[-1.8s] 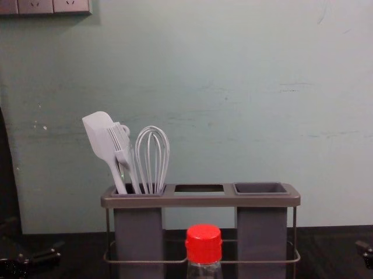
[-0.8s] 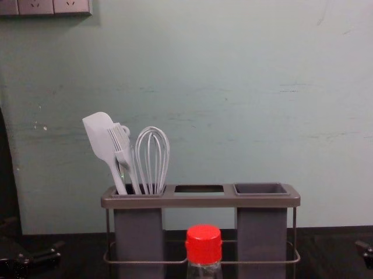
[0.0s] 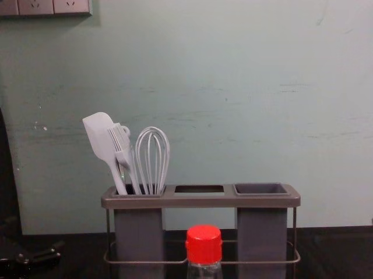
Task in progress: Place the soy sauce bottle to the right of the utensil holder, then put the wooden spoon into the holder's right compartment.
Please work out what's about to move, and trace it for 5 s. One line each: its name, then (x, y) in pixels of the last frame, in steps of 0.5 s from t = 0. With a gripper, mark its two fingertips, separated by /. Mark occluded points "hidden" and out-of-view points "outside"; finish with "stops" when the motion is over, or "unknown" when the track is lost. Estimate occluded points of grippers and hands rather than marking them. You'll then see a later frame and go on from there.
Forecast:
soy sauce bottle with red cap: (204, 259) (204, 259) (204, 259) (204, 259) (204, 259) (204, 259) (206, 258) (208, 256) (211, 254) (247, 242) (330, 236)
right gripper: outside outside (294, 278)/(311, 251) (250, 278)/(273, 247) (205, 276)/(234, 239) (179, 271)/(210, 231) (171, 264)/(200, 227) (176, 257)/(198, 227) (180, 249)/(197, 227) (218, 218)/(231, 200) (317, 189)/(325, 175)

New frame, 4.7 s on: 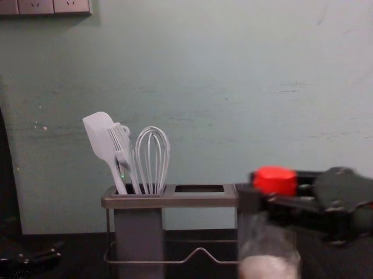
soy sauce bottle with red cap: (271, 234) (369, 238) (371, 241) (361, 232) (352, 233) (345, 234) (344, 235) stops
right gripper: (241, 199)/(254, 182) (368, 181)/(372, 171) (368, 186)/(372, 177) (344, 192)/(357, 183) (331, 194)/(344, 185) (324, 196)/(338, 188) (322, 198)/(338, 188) (319, 196)/(346, 181) (324, 180)/(353, 162) (329, 164)/(361, 144) (281, 204)/(312, 191)

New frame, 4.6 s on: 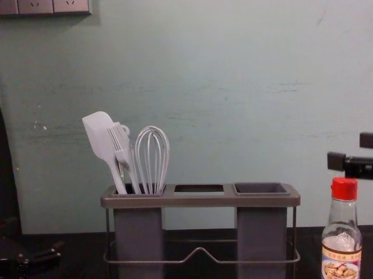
right gripper: (330, 161)/(362, 140) (269, 215)/(299, 203) (207, 268)/(237, 266) (186, 278)/(216, 278) (186, 278)/(216, 278) (185, 278)/(214, 278) (182, 278)/(211, 278) (181, 278)/(210, 278) (184, 278)/(205, 278) (188, 278)/(199, 278) (185, 278)/(196, 278)

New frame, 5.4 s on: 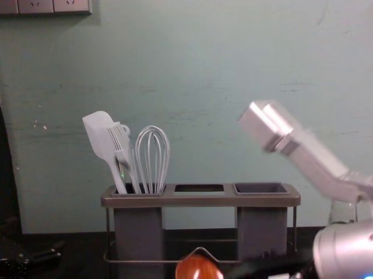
wooden spoon: (200, 271) (225, 186) (249, 102) (238, 85) (228, 102) (230, 117) (236, 131) (247, 144) (258, 156) (256, 171) (253, 180)
right gripper: (180, 278)/(192, 278) (191, 170)/(203, 170) (202, 61)/(215, 61) (196, 46)/(207, 45) (190, 70)/(202, 66) (193, 87)/(205, 82) (200, 101)/(212, 96) (219, 114)/(231, 108) (238, 127)/(251, 121) (237, 145)/(250, 139) (236, 156)/(254, 149)

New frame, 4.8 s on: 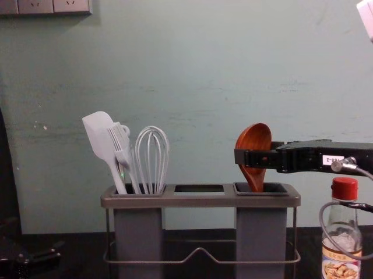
wooden spoon: (255, 180) (249, 180) (243, 179) stops
right gripper: (237, 156)/(249, 150) (236, 155)/(261, 148) (235, 154)/(272, 146) (262, 126)/(307, 120) (330, 119)/(361, 115) outside outside outside outside outside outside

